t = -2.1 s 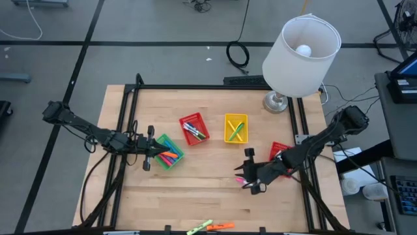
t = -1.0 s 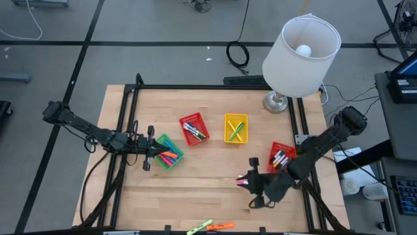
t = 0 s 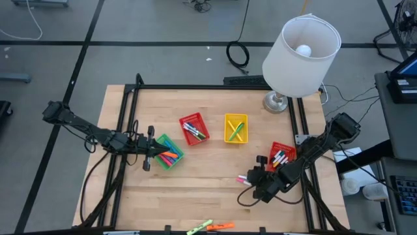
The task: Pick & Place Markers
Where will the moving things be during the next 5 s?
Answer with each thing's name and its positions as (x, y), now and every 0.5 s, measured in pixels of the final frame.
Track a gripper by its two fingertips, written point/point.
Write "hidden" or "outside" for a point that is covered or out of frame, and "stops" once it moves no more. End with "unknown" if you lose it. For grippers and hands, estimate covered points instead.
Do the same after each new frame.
white marker with lilac cap: (247, 178) (247, 176) (248, 175) (248, 175) (247, 175) (249, 172) (260, 166) hidden hidden hidden hidden
robot's right gripper: (247, 178)/(247, 175) (249, 177)/(249, 174) (248, 176)/(248, 173) (248, 177)/(249, 172) (249, 177)/(250, 171) (246, 174)/(246, 173) (255, 169)/(254, 168) (290, 159)/(290, 158) (289, 162)/(289, 160) (294, 160)/(293, 155) (265, 169)/(265, 164)

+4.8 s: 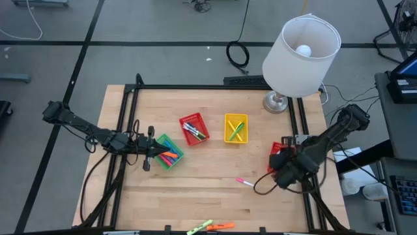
orange highlighter: (220, 227) (220, 227) (220, 227) (220, 227) (220, 227) (220, 227) (214, 209) (210, 190) (205, 168) (194, 161) (188, 156)
light green highlighter: (199, 227) (199, 227) (199, 227) (199, 227) (199, 227) (199, 227) (191, 223) (180, 219) (175, 219) stops
robot's left gripper: (170, 149)/(170, 150) (170, 145)/(170, 146) (170, 145)/(170, 146) (170, 146)/(170, 146) (171, 146)/(170, 147) (170, 146)/(170, 147) (170, 146)/(170, 147) (170, 146)/(170, 147) (171, 153)/(170, 157) (175, 151)/(172, 163) (176, 148)/(174, 161)
robot's right gripper: (283, 158)/(283, 153) (245, 188)/(244, 183) (233, 223)/(229, 214) (233, 229)/(229, 218) outside/(224, 226) (228, 222)/(227, 213) (229, 199)/(229, 196) (220, 184)/(220, 182) (212, 169)/(213, 167) (198, 159)/(198, 157) (193, 155)/(193, 153)

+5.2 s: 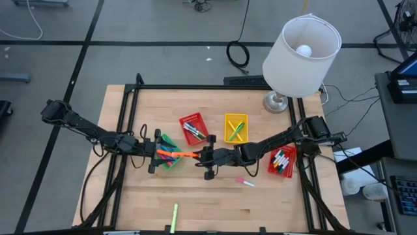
orange highlighter: (186, 155) (186, 151) (186, 150) (186, 151) (185, 149) (176, 148) (160, 146) (161, 149) (166, 151) stops
robot's left gripper: (176, 147)/(174, 160) (176, 146)/(175, 158) (176, 148)/(176, 152) (176, 150)/(176, 153) (176, 148)/(176, 152) (172, 146)/(172, 149) (157, 144)/(158, 147) (158, 148)/(159, 151) (155, 144)/(159, 153) (164, 147)/(165, 152) (167, 162)/(167, 163)
robot's right gripper: (193, 154)/(193, 152) (192, 152)/(192, 150) (192, 151)/(192, 149) (192, 152)/(192, 149) (191, 154)/(192, 148) (196, 169)/(196, 161) (203, 182)/(203, 174) (204, 185)/(203, 177) (203, 183)/(203, 175) (203, 184)/(203, 177) (202, 190)/(201, 183)

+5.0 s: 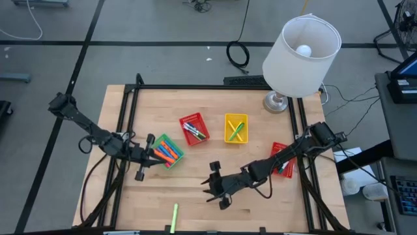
light green highlighter: (174, 219) (174, 219) (174, 219) (174, 219) (174, 219) (176, 208) (173, 188) (170, 167) (168, 154) stops
robot's left gripper: (167, 162)/(167, 163) (167, 169)/(167, 169) (174, 190)/(172, 194) (180, 212)/(170, 215) (178, 212)/(171, 213) (178, 211)/(175, 212) (175, 193)/(173, 195) (164, 153)/(163, 156) (161, 148)/(160, 150) (165, 144)/(160, 155) (175, 157)/(175, 158)
robot's right gripper: (202, 190)/(201, 183) (202, 183)/(202, 183) (216, 180)/(216, 180) (220, 180)/(220, 180) stops

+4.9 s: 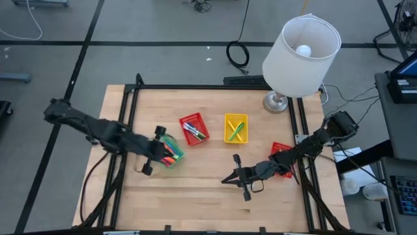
robot's left gripper: (174, 155)/(174, 155) (166, 155)/(166, 156) (161, 147)/(161, 148) stops
robot's right gripper: (221, 182)/(221, 182) (220, 178)/(220, 177) (225, 180)/(225, 180) (238, 184)/(238, 183) (238, 185)/(241, 177) (243, 184)/(245, 179) (244, 182)/(244, 181) (271, 166)/(271, 165) (284, 161)/(284, 160) (286, 161)/(287, 155) (273, 162)/(273, 160)

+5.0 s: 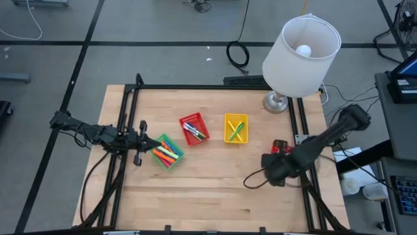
robot's left gripper: (162, 144)/(162, 145) (161, 140)/(161, 140) (159, 127)/(159, 127) (155, 126)/(155, 126) (154, 125)/(154, 125) (162, 139)/(162, 139) (162, 142)/(162, 142) stops
robot's right gripper: (273, 162)/(273, 160) (265, 158)/(265, 158) (273, 142)/(273, 142) (273, 137)/(273, 137) (272, 136)/(272, 136) (271, 141)/(271, 141) (268, 146)/(268, 146) (264, 140)/(264, 140) stops

